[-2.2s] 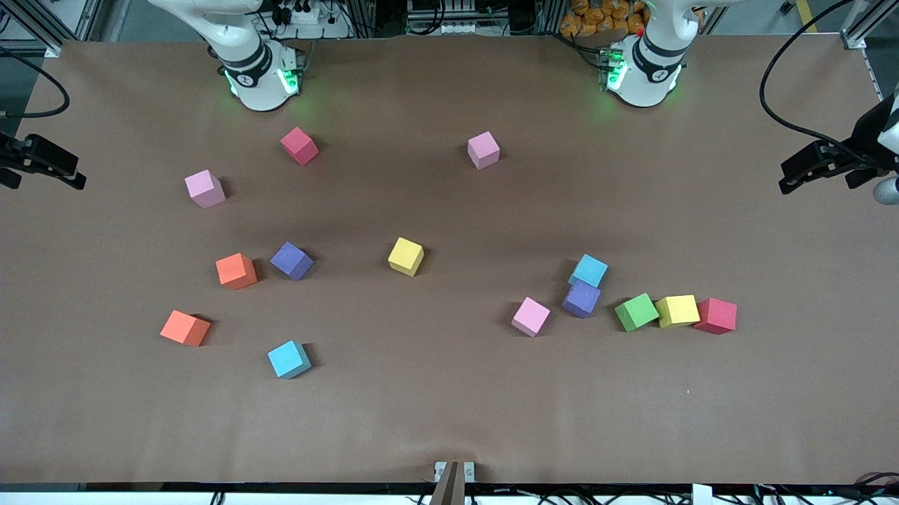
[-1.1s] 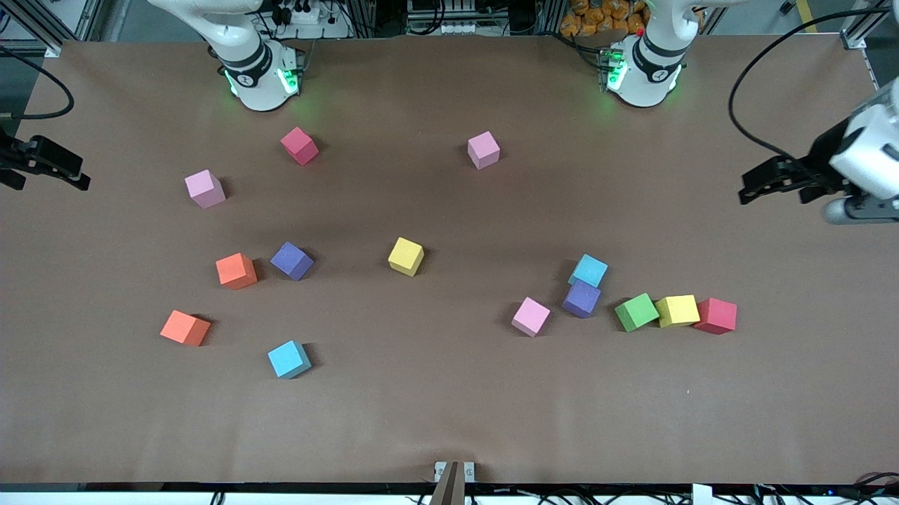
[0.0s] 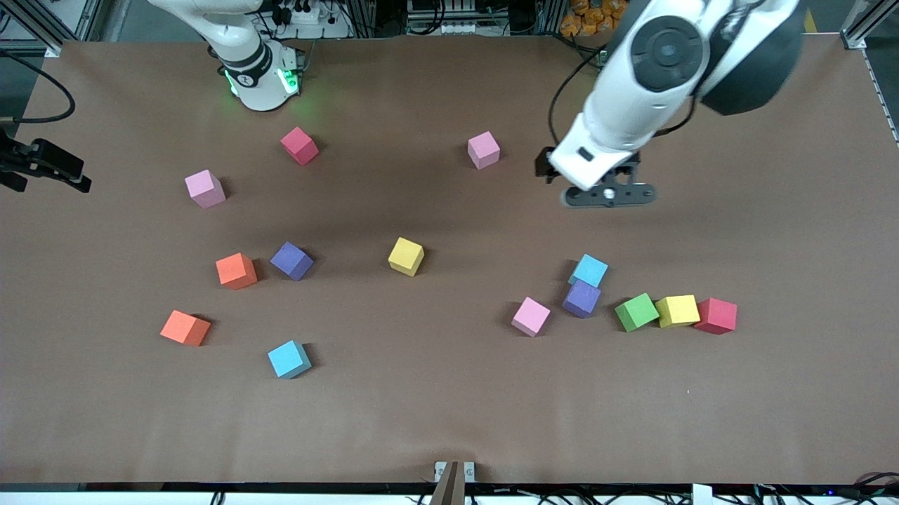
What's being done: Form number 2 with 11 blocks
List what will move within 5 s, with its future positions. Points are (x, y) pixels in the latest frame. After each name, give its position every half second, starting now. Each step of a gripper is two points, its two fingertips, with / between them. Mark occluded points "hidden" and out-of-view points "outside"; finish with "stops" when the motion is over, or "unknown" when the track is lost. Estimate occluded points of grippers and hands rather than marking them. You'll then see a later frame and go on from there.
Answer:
robot's left gripper: (549, 179)/(600, 177) (488, 185)/(531, 180) (466, 175)/(507, 169) (451, 169)/(489, 163) (445, 165)/(482, 157) (433, 158)/(470, 151) (434, 151)/(470, 146) (452, 149)/(488, 142) (457, 147)/(492, 139) stops
robot's right gripper: (28, 187)/(88, 187) (36, 193)/(94, 194) (40, 201)/(96, 203) (50, 213)/(104, 215) (55, 217)/(109, 218) (56, 218)/(109, 220) (62, 224)/(114, 225) (65, 230)/(116, 231) (65, 230)/(116, 232) (65, 230)/(117, 232) (69, 237)/(120, 239)

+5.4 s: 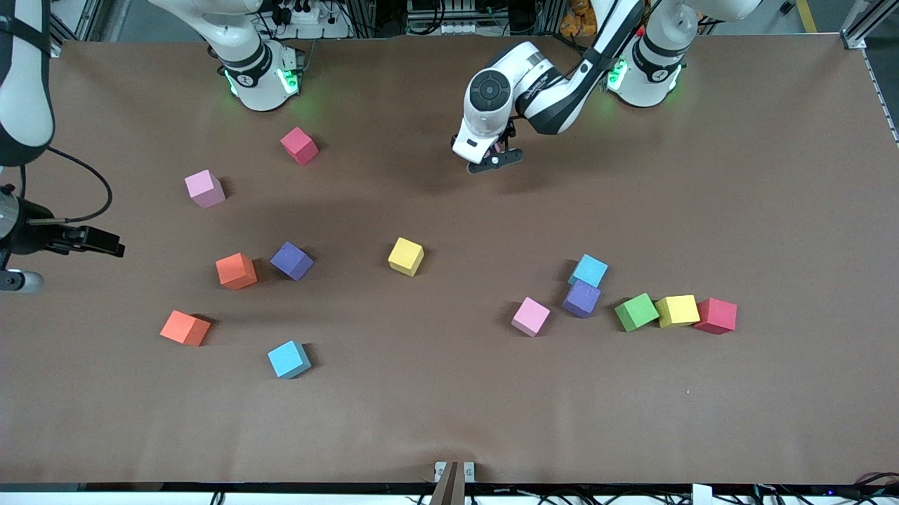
robot's left gripper: (465, 150)/(498, 140) (467, 151)/(500, 141) (468, 154)/(500, 144) (471, 155)/(491, 149) (454, 158)/(475, 155) (447, 157)/(468, 156) (442, 154)/(462, 154) (443, 148)/(464, 147) (450, 142)/(470, 141) stops
robot's right gripper: (71, 249)/(121, 252) (86, 260)/(132, 262) (154, 288)/(198, 283) (197, 276)/(239, 275) (220, 274)/(258, 277) (257, 263)/(293, 274) (256, 261)/(289, 277) (250, 255)/(282, 272) (257, 250)/(287, 267) stops

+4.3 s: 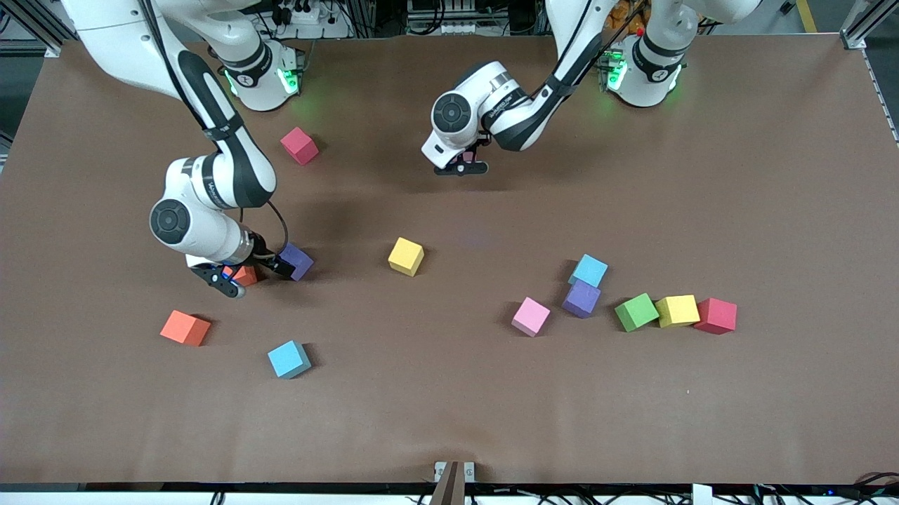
purple block: (291, 261) (291, 261) (294, 261) (294, 261) (292, 261) (297, 263) (312, 255) (369, 239) (415, 200) (441, 177) hidden
robot's left gripper: (454, 145)/(473, 144) (455, 145)/(475, 144) (447, 150)/(478, 149) (447, 155)/(481, 153) (469, 197)/(506, 189) (509, 243)/(545, 228) (542, 271)/(577, 251) (566, 295)/(602, 276) (557, 319)/(589, 296) (526, 321)/(555, 297) (527, 325)/(555, 299)
robot's right gripper: (261, 250)/(289, 268) (259, 251)/(286, 271) (267, 248)/(293, 270) (276, 249)/(301, 269) (279, 252)/(302, 271) (287, 259)/(303, 271) (297, 254)/(318, 264) (353, 242)/(377, 242) (427, 188)/(450, 182) (415, 180)/(435, 170) (410, 150)/(423, 134)

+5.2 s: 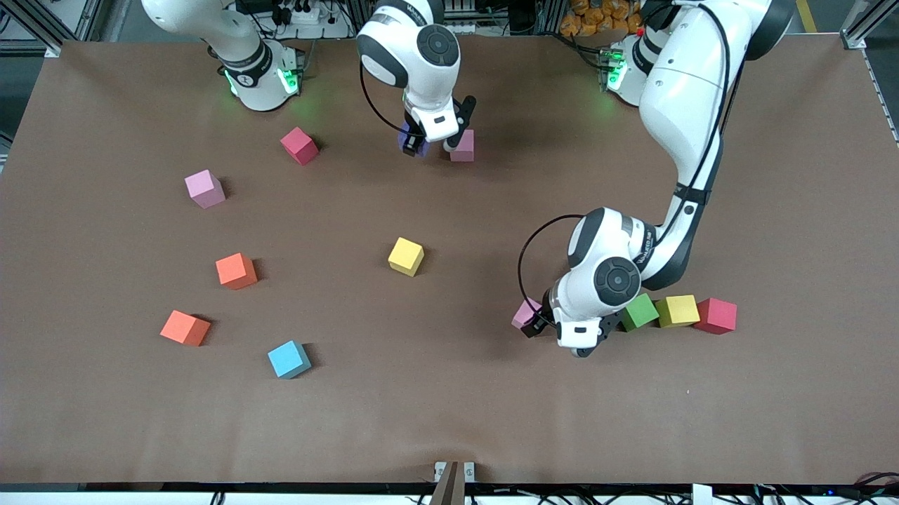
purple block: (414, 139) (418, 140) (422, 142) (425, 143) (432, 142) (435, 143) stops
pink block: (531, 317) (531, 317) (530, 317) (530, 317) (530, 317) (527, 318) (542, 326) (541, 290) (538, 250) (525, 232) (518, 204)
robot's left gripper: (529, 325)/(554, 298) (530, 329)/(554, 301) (531, 332)/(554, 303) (530, 336)/(550, 306) (527, 336)/(547, 307) (526, 332)/(537, 311) (542, 342)/(551, 322) (554, 311)/(564, 290) (539, 264)/(549, 245) (526, 245)/(535, 227) (520, 217)/(528, 199)
robot's right gripper: (412, 151)/(420, 132) (415, 161)/(416, 141) (423, 156)/(422, 138) (426, 155)/(426, 136) (434, 154)/(433, 136) (437, 155)/(436, 137) (438, 157)/(437, 139) (440, 162)/(440, 132) (438, 160)/(438, 129) (436, 159)/(437, 128) (427, 168)/(430, 135)

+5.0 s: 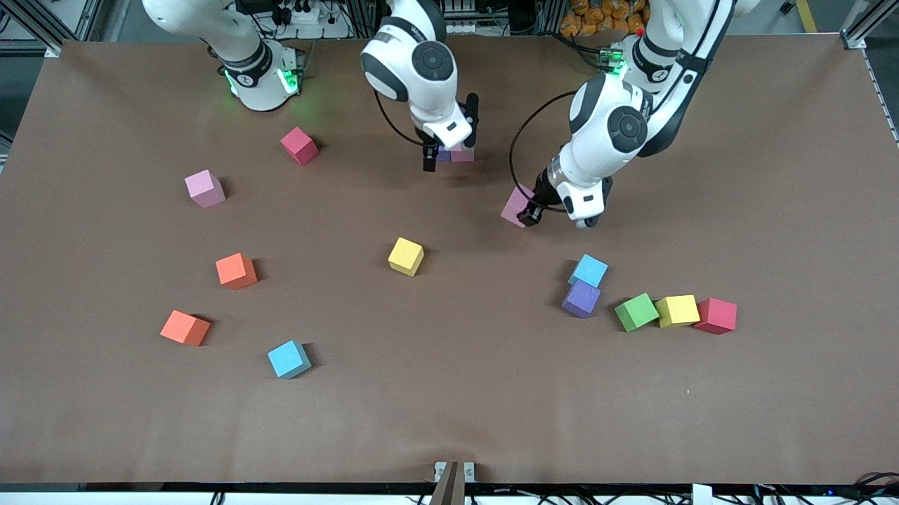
pink block: (520, 206) (504, 187) (505, 173) (499, 161) (501, 156) (501, 150) (498, 146) (494, 143) (490, 143) stops
robot's left gripper: (520, 219)/(529, 201) (506, 199)/(513, 181) (509, 186)/(513, 168) (504, 172)/(504, 153) (509, 169)/(508, 150) (508, 162)/(506, 142) (504, 154)/(503, 135) (500, 154)/(499, 135) (496, 154)/(495, 135) stops
robot's right gripper: (429, 166)/(432, 133) (390, 200)/(403, 163) (289, 256)/(318, 223) (154, 279)/(200, 258) (88, 244)/(141, 232) (28, 216)/(87, 207) (18, 209)/(76, 205) (3, 206)/(63, 204) (1, 202)/(60, 200) stops

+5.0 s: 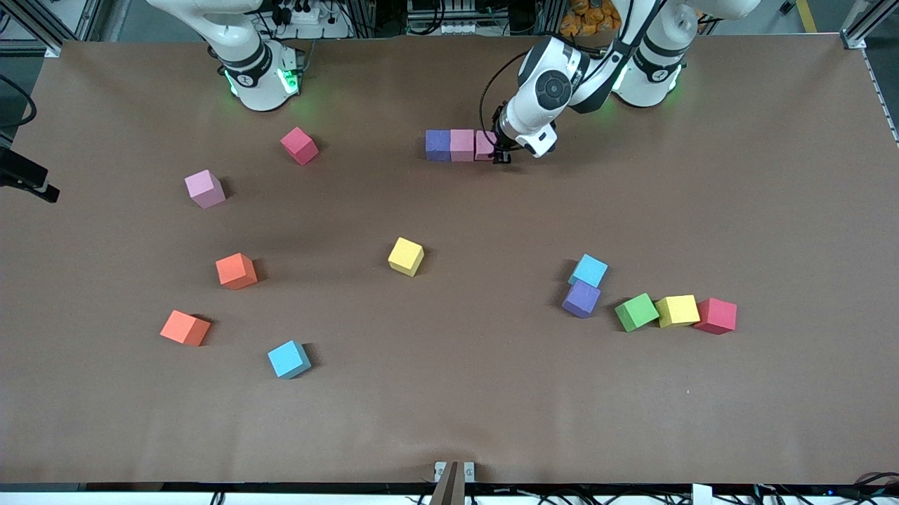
robot's left gripper: (491, 156)/(491, 138) (490, 160)/(489, 141) (487, 158)/(489, 131) (487, 167)/(489, 135) (484, 173)/(486, 140) (480, 167)/(484, 134) (489, 178)/(493, 142) (515, 225)/(530, 188) (535, 254)/(569, 230) (583, 253)/(628, 255) (573, 278)/(613, 289)

